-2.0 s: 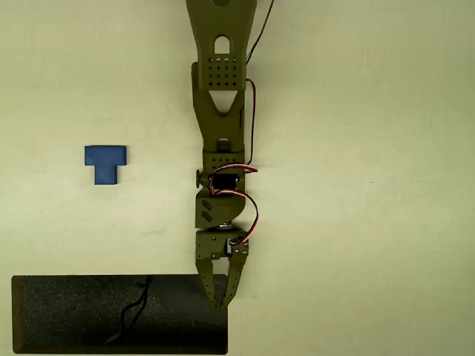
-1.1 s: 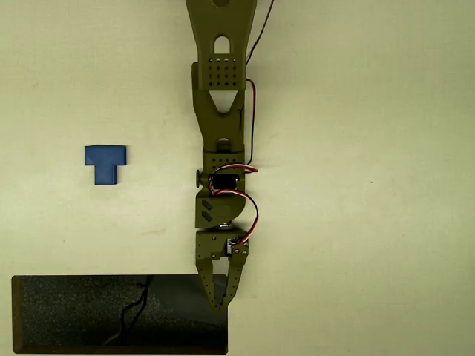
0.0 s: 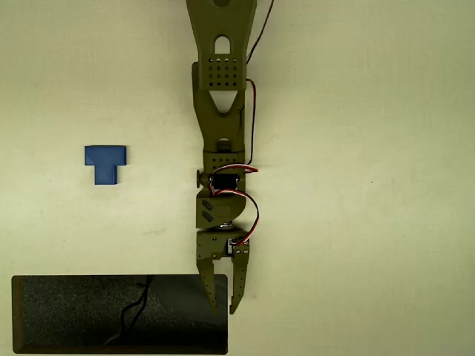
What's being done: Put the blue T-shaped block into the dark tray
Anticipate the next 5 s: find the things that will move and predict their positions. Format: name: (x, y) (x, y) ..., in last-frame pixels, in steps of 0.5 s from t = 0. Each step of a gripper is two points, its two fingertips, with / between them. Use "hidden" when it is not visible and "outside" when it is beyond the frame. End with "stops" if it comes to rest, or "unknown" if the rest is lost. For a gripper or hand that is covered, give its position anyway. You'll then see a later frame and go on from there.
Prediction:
blue T-shaped block: (105, 163) (105, 163) (105, 163) (105, 163) (106, 164) (128, 181) (178, 206) (178, 206) (178, 209) (179, 236) (187, 248)
olive green gripper: (217, 313)/(232, 314) (208, 346)/(213, 346) (203, 203)/(208, 202) (150, 127)/(154, 126) (102, 142)/(106, 140) (113, 169)/(117, 167) (162, 192)/(166, 191) (184, 179)/(188, 178) (184, 191)/(188, 190) (172, 220)/(176, 220) (154, 258)/(158, 258)

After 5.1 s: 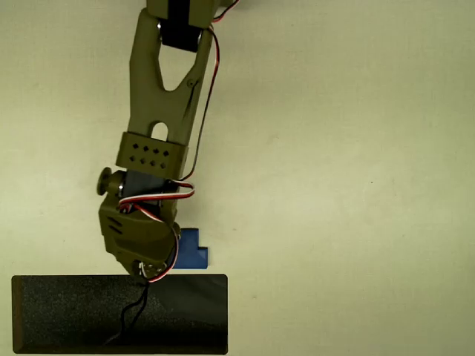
blue T-shaped block: (189, 250) (189, 250) (188, 253) (184, 263) hidden hidden hidden hidden hidden hidden hidden
olive green gripper: (150, 266)/(154, 266) (208, 199)/(212, 198) (191, 222)/(196, 222) (183, 243)/(187, 242) (182, 265)/(186, 264) (214, 314)/(218, 313) (215, 319)/(219, 319) (208, 314)/(212, 314) stops

